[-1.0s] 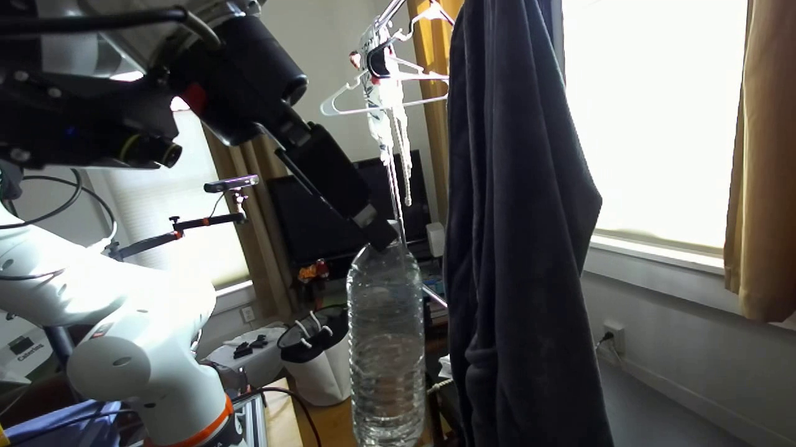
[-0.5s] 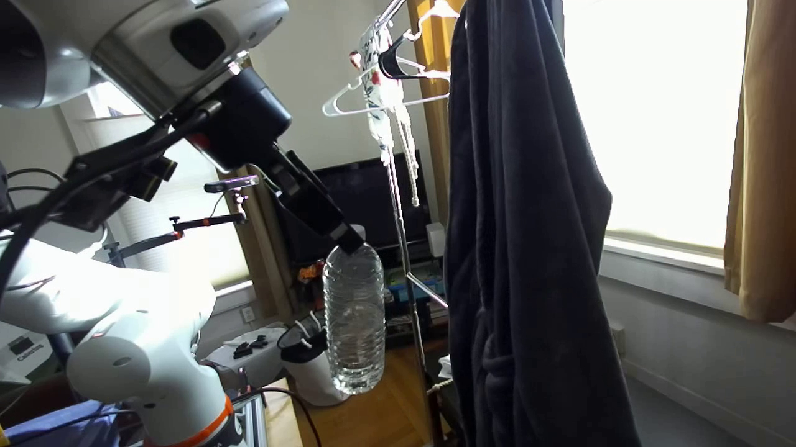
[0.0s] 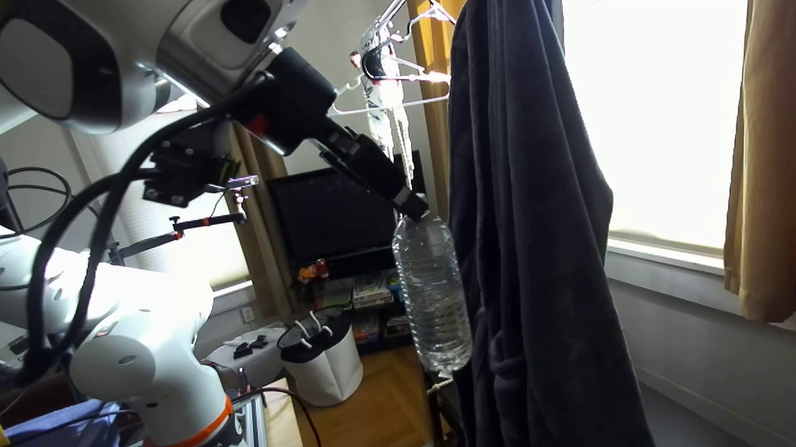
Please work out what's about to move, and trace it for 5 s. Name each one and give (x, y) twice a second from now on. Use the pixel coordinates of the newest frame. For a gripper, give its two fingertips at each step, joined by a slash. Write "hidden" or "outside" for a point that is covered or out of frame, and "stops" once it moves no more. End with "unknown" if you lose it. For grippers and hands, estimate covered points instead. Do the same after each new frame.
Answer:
clear plastic water bottle: (432, 289) (492, 278) (531, 270) (576, 293) (596, 281) (590, 270) (585, 275) (584, 294) (603, 299) hidden hidden
dark navy bathrobe: (532, 236) (541, 238) (553, 242) (577, 250) (575, 245) (566, 236) (556, 231) (551, 234) (563, 240) stops
gripper: (421, 218)/(411, 213) (491, 202)/(477, 200) (521, 203)/(507, 202) (560, 221)/(545, 221) (584, 212)/(567, 211) (585, 203)/(568, 198) (594, 216)/(578, 205) (593, 240)/(578, 226) (623, 242)/(611, 222) (648, 259)/(641, 228) (599, 310)/(599, 282)

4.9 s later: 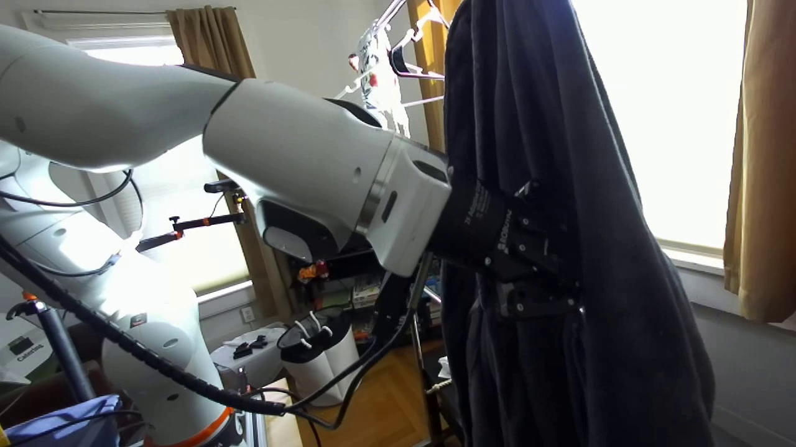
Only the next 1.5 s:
dark navy bathrobe: (563, 245) (553, 243) (539, 239) (525, 235)
gripper: (611, 299)/(610, 270) (598, 288)/(592, 266) (582, 310)/(573, 293) (567, 349)/(553, 326)

